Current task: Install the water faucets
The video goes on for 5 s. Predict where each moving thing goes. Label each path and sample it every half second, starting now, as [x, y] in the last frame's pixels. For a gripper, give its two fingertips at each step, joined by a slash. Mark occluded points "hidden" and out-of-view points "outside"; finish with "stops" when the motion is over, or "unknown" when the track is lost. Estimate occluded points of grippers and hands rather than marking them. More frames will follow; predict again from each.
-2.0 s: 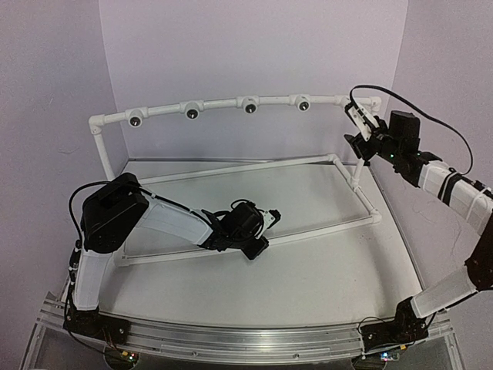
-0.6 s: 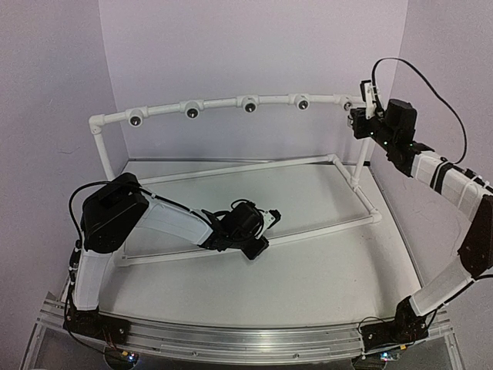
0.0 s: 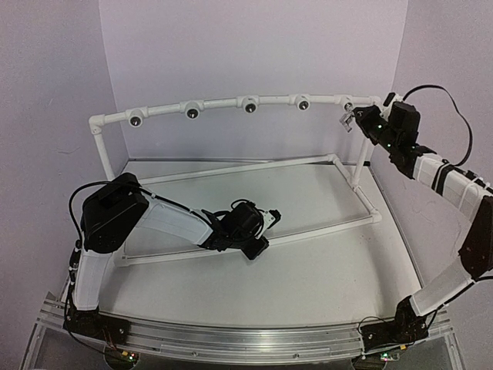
robot's right gripper: [355, 107]/[357, 110] [351, 107]/[349, 111] [361, 108]/[357, 135] [378, 100]/[399, 108] [350, 137]/[361, 105] [333, 133]/[341, 103] [341, 114]/[346, 103] [343, 106]/[350, 102] [355, 102]/[359, 108] [357, 106]/[351, 118] [379, 116]/[377, 143]

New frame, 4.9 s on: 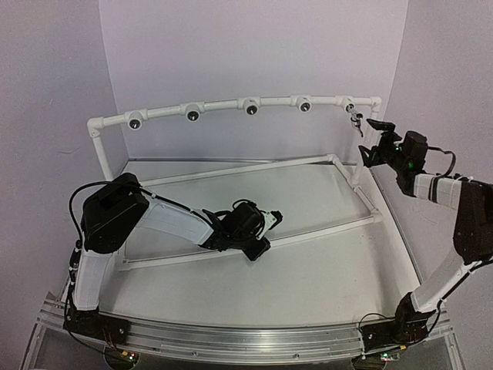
robot's right gripper: [366, 116]/[359, 142] [375, 103]/[393, 111] [336, 113]/[357, 108] [349, 108]/[353, 107] [353, 107]/[355, 111] [356, 100]/[348, 114] [372, 98]/[383, 117] [344, 146]/[357, 114] [332, 139]/[337, 109] [341, 116]/[344, 105] [344, 104]/[354, 100]

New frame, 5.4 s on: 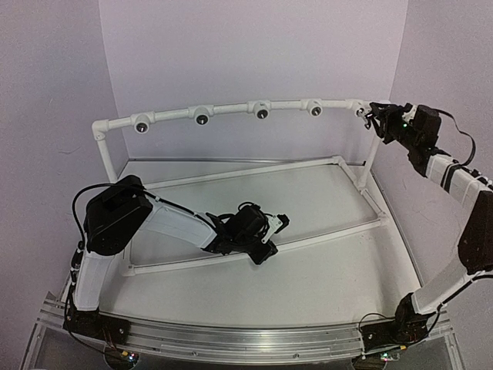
robot's right gripper: [370, 103]/[370, 113] [367, 130]/[365, 157] [398, 94]/[421, 103] [358, 115]/[375, 117] [358, 105]/[368, 114] [352, 114]/[356, 119] [354, 95]/[343, 116] [356, 91]/[345, 118] [362, 93]/[369, 119] [365, 129]/[387, 109] [350, 139]/[358, 106]

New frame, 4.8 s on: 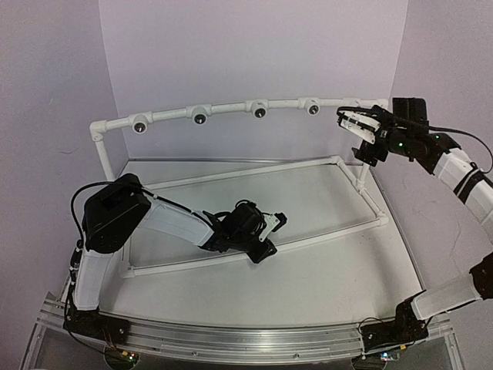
robot's right gripper: [354, 146]/[364, 114] [350, 135]/[354, 107] [349, 117]/[355, 107] [349, 105]/[360, 104] [366, 103]/[367, 112] [364, 105]/[360, 114] [360, 105]/[357, 114] [359, 106]/[358, 122] [366, 109]/[360, 135] [379, 101]/[396, 120] [354, 127]/[375, 108]

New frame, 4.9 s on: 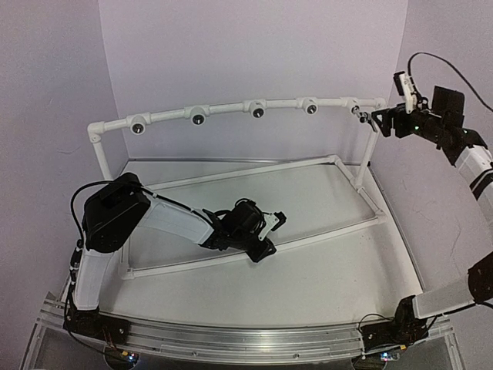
chrome water faucet: [365, 118] [362, 119] [359, 120] [354, 115] stops
robot's right gripper: [371, 113]/[395, 104] [350, 124]/[366, 105] [355, 116]/[360, 113] [349, 112]/[351, 118] [362, 91]/[346, 108] [382, 89]/[381, 119] [357, 111]/[381, 94] [369, 148]/[366, 115] [362, 133]/[353, 105] [350, 121]/[346, 109] [343, 112]/[348, 103]

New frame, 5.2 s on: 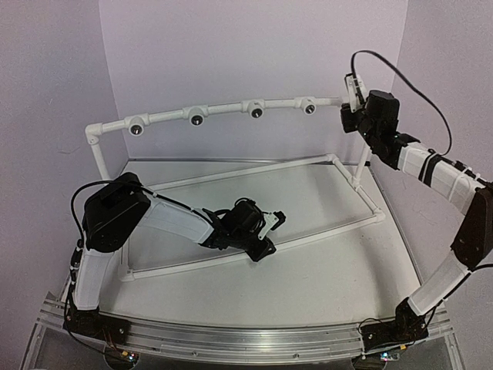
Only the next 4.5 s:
robot's right gripper: [344, 103]/[354, 100] [367, 102]/[365, 112] [369, 97]/[360, 120] [373, 100]/[371, 120] [369, 97]/[374, 122] [362, 103]/[365, 112] [363, 105]/[363, 113] [361, 108]/[358, 115] [359, 105]/[354, 112] [357, 103]/[352, 109]

